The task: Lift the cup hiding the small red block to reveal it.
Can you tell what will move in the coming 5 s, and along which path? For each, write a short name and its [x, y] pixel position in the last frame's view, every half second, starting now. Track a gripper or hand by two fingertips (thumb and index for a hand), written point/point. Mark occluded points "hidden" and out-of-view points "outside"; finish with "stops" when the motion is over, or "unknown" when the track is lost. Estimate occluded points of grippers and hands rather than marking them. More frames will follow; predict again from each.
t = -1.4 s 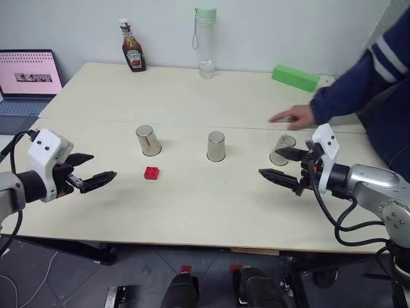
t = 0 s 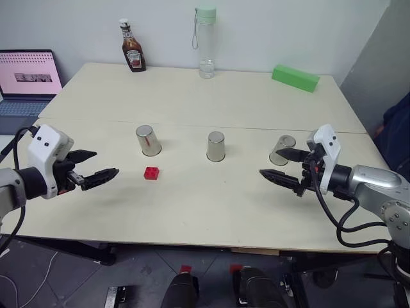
steel cup: [149, 141] [149, 141] [145, 158] [148, 147] [149, 143] hidden [217, 150] [217, 150] [217, 150] [220, 151] [228, 153]
steel cup: [216, 146] [216, 146] [216, 146] [216, 146] [207, 146] [160, 145] [152, 145] stops
left gripper: [97, 153]/[119, 170] [98, 152]/[120, 169] [99, 151]/[120, 169] [100, 149]/[121, 167] [100, 149]/[122, 167] [100, 150]/[121, 168] [108, 155]/[128, 173] [144, 156]/[165, 176] [159, 159]/[179, 178] stops
right gripper: [275, 151]/[259, 171] [275, 152]/[259, 171] [275, 151]/[259, 170] [275, 151]/[259, 169] [276, 151]/[260, 170] [276, 150]/[260, 169] [273, 156]/[256, 174] [243, 155]/[224, 168] [227, 148]/[207, 156] [225, 146]/[208, 151] [234, 148]/[217, 155]
hand on the left: outside [166, 135]/[140, 124] [158, 162]/[134, 159] [159, 155]/[139, 151] [160, 153]/[141, 148] outside [238, 148]/[206, 140] [345, 118]/[340, 122] outside outside outside
hand on the right: outside [351, 34]/[359, 44] [336, 53]/[342, 63] [308, 66]/[311, 75] [197, 136]/[191, 150] [160, 139]/[144, 147] [170, 119]/[144, 124] outside outside outside outside

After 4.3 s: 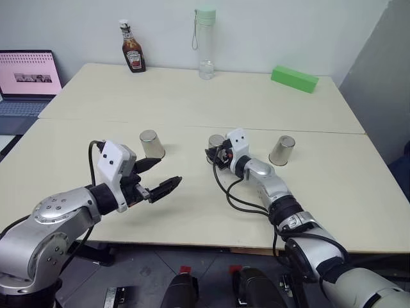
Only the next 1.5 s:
steel cup: [217, 150] [225, 152] [233, 155] [238, 157]
right gripper: [222, 145]/[205, 150] [231, 147]/[214, 153] [240, 150]/[222, 157] [251, 153]/[232, 160]

